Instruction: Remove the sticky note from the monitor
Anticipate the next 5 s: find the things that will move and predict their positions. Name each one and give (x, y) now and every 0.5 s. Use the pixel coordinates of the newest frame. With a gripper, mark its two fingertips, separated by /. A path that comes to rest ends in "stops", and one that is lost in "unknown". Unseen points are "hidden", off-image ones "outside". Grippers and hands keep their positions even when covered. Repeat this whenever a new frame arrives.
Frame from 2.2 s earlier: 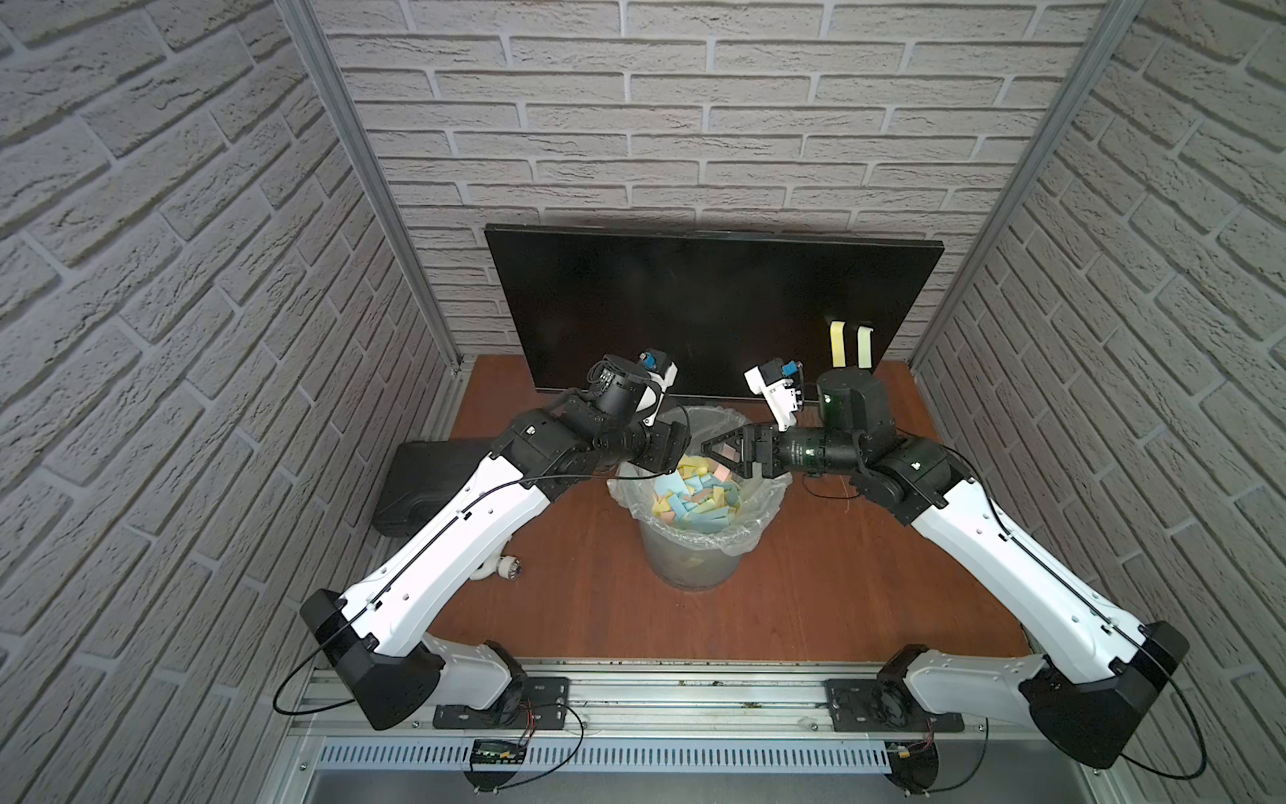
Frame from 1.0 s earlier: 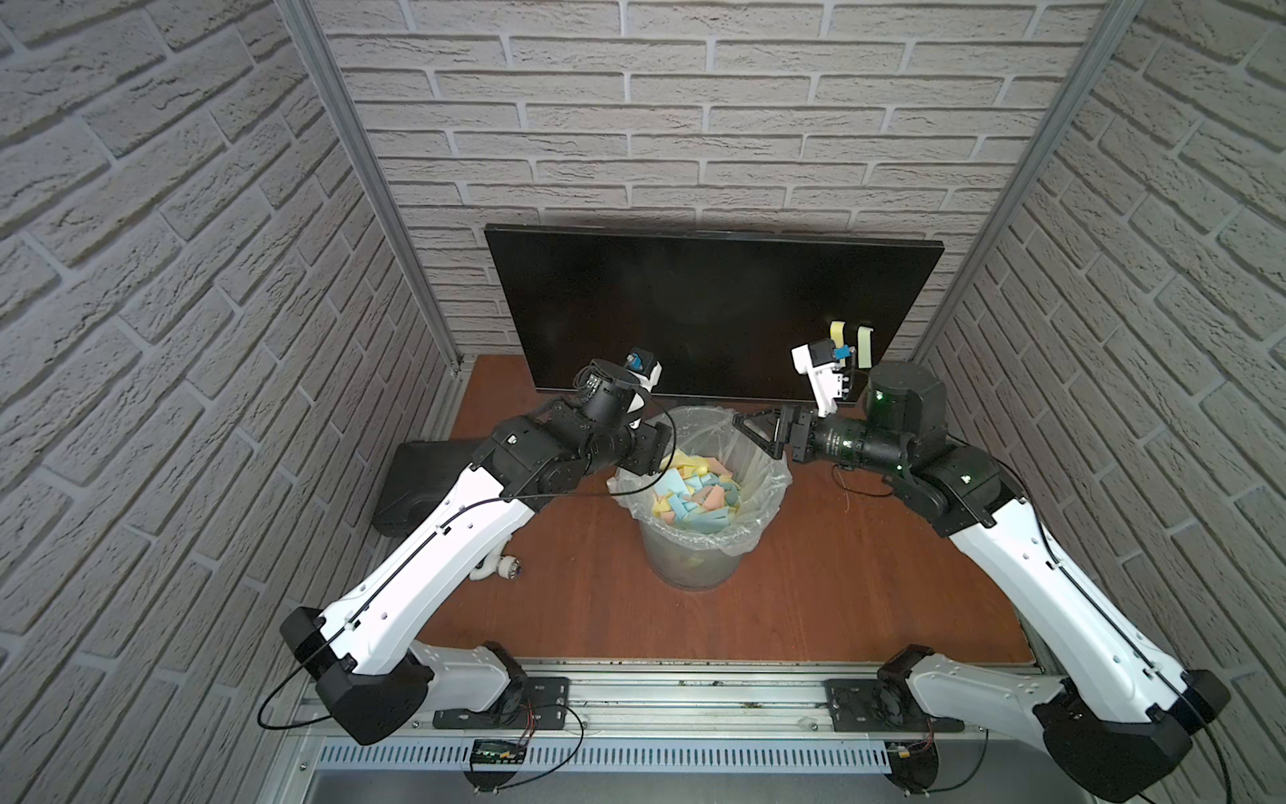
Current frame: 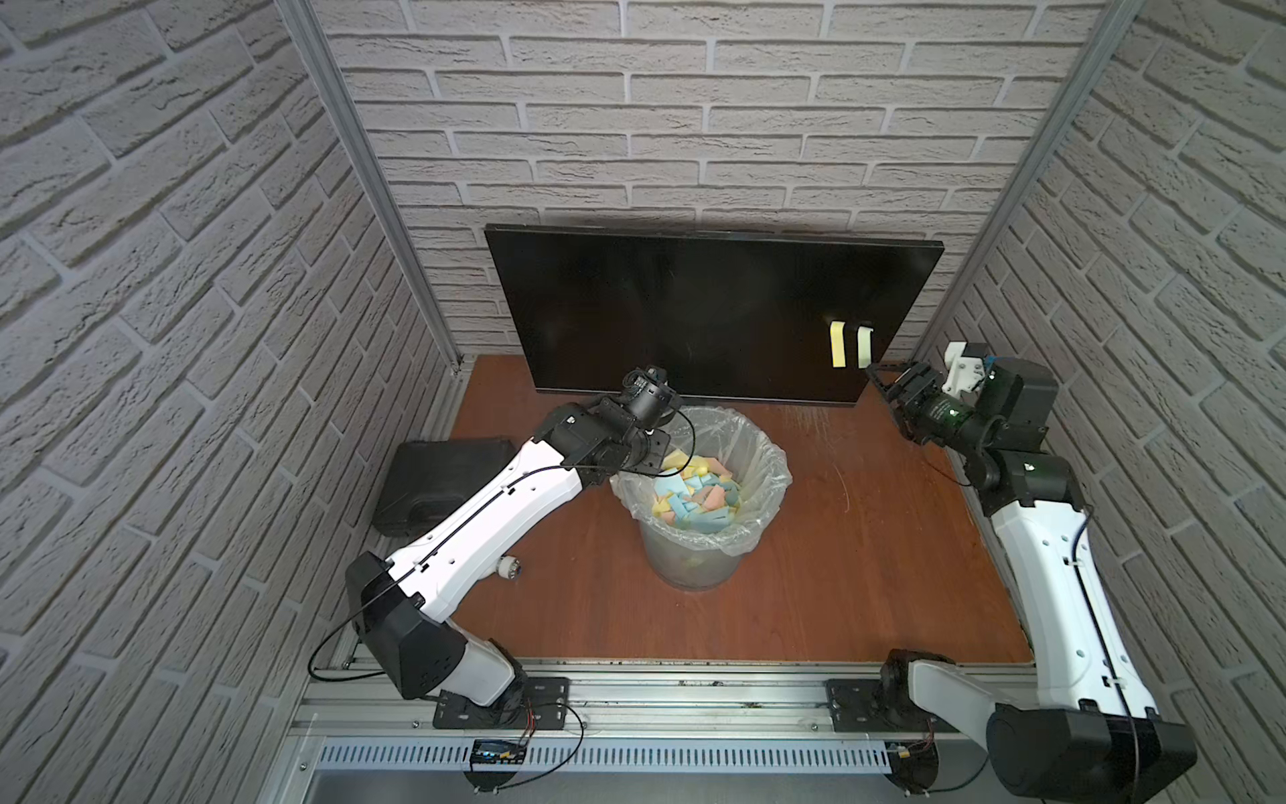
pale green sticky note: (864, 348) (864, 348) (864, 347) (865, 344) (878, 350) (795, 405) (704, 477) (713, 493) (729, 494) stops
right gripper: (876, 362)/(868, 372) (870, 346)/(860, 356) (867, 350)/(860, 357) (868, 356)/(864, 360) (882, 362)/(878, 366) (803, 412)/(800, 417) (714, 476)/(712, 482) (712, 464)/(710, 471) (753, 423)/(750, 431) (815, 414)/(811, 421) (835, 406)/(829, 414)

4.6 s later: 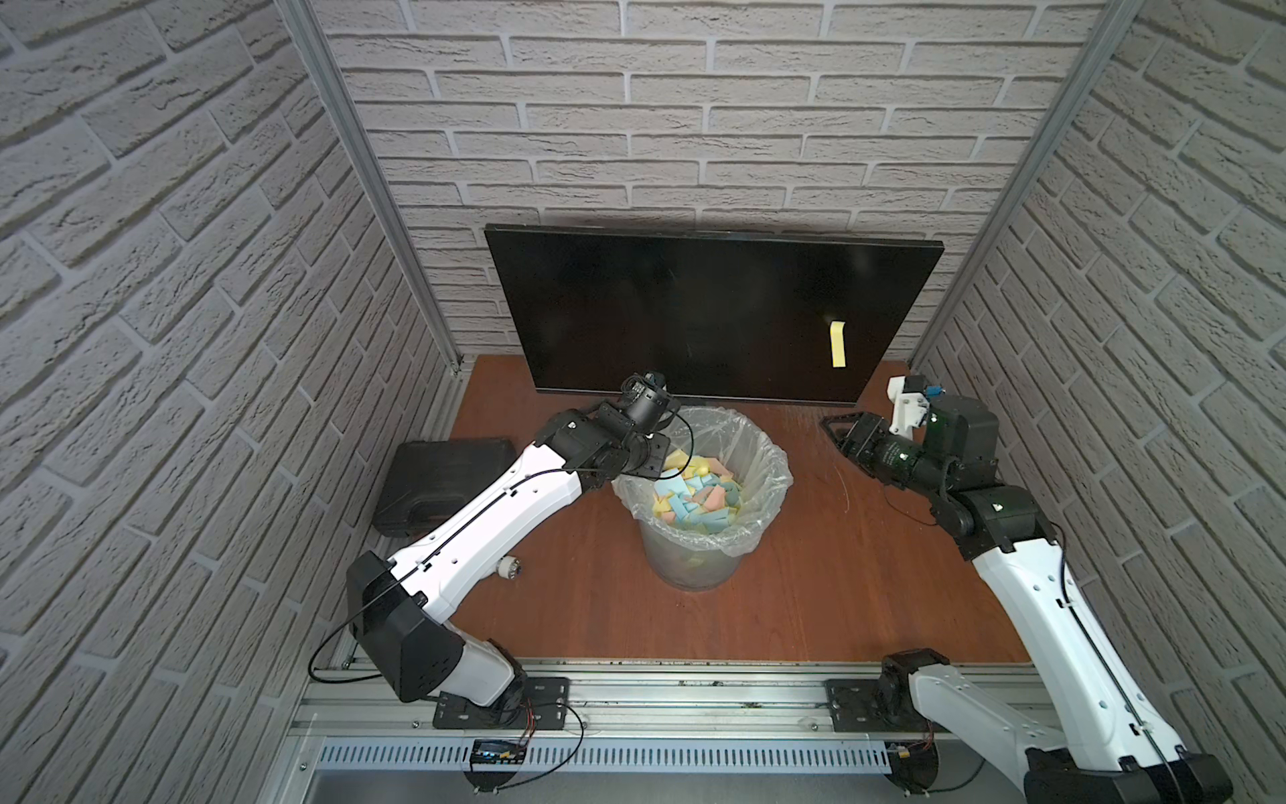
right gripper: (824, 416)/(820, 422) (837, 404)/(832, 412) (846, 381)/(839, 390) (849, 359)/(841, 369) (843, 354)/(834, 363) (842, 349)/(832, 359) (838, 348)/(832, 355) (837, 348)/(833, 354) (840, 347)/(836, 353) (849, 342)/(844, 348) (852, 344)/(848, 351)

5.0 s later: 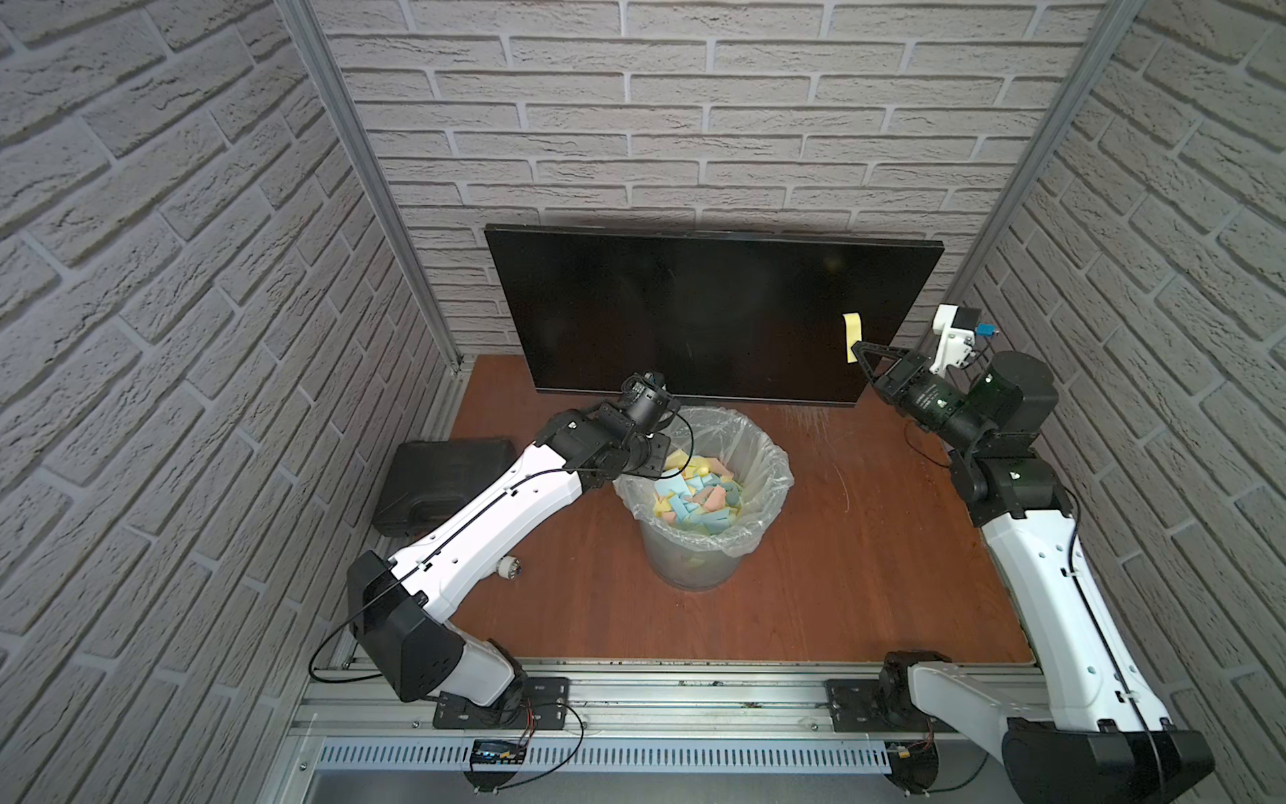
yellow sticky note: (852, 336) (793, 380) (733, 423) (706, 451) (696, 469) (699, 480) (704, 505) stops
right gripper: (856, 342)/(852, 348) (799, 384)/(796, 390) (743, 426)/(741, 432) (718, 450)/(716, 456) (706, 466)/(704, 472) (703, 474)/(701, 480) (695, 473)/(693, 483) (694, 468)/(692, 478) (713, 451)/(711, 460) (733, 435)/(731, 443) (735, 432)/(733, 440)

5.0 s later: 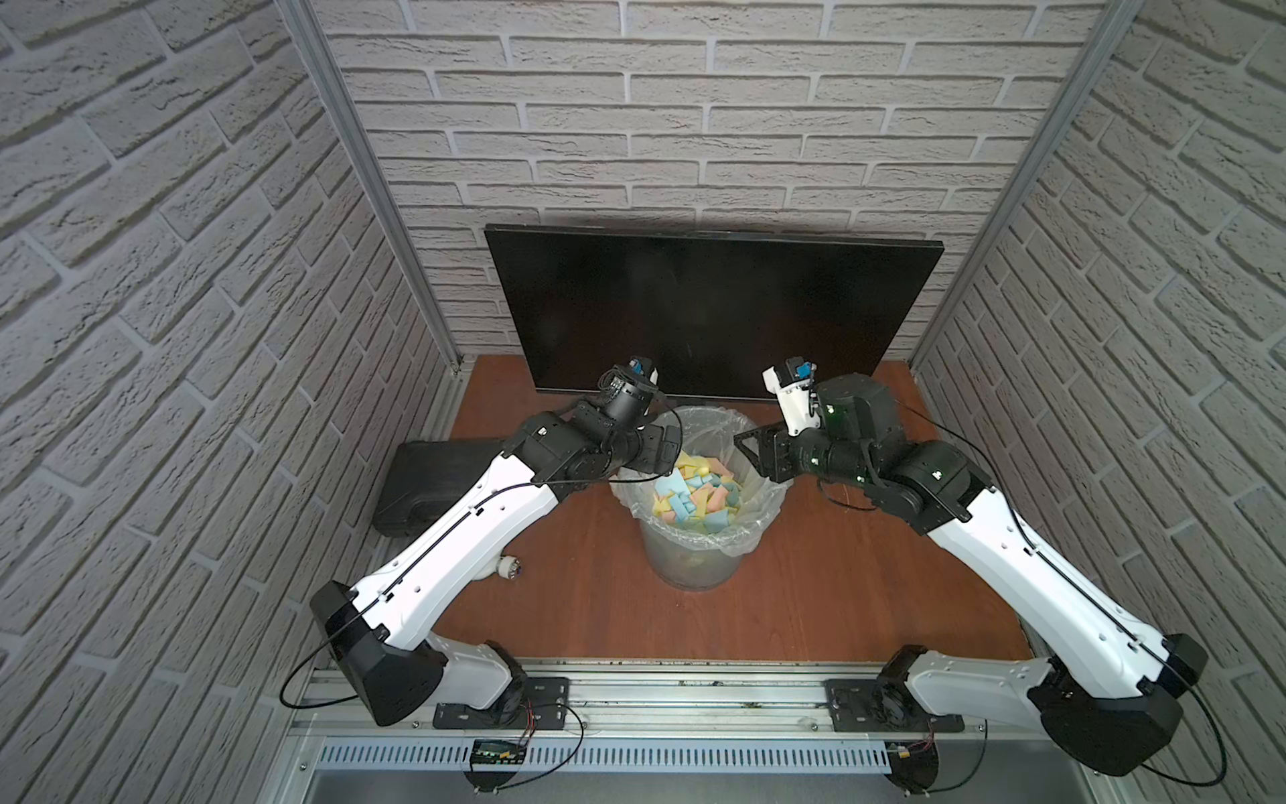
left gripper: (681, 432)/(675, 456) (622, 441)/(617, 466) (579, 456)/(575, 480) (583, 475)/(579, 497) (582, 469)/(578, 489) (566, 473)/(562, 495) stops
right gripper: (735, 432)/(733, 440) (802, 441)/(800, 459) (850, 456)/(847, 480) (852, 477)/(845, 501) (856, 481)/(849, 506) (846, 484)/(841, 511) (832, 481)/(829, 508) (820, 476)/(817, 503) (815, 473)/(811, 498) (813, 464)/(809, 489) (812, 461)/(808, 486)

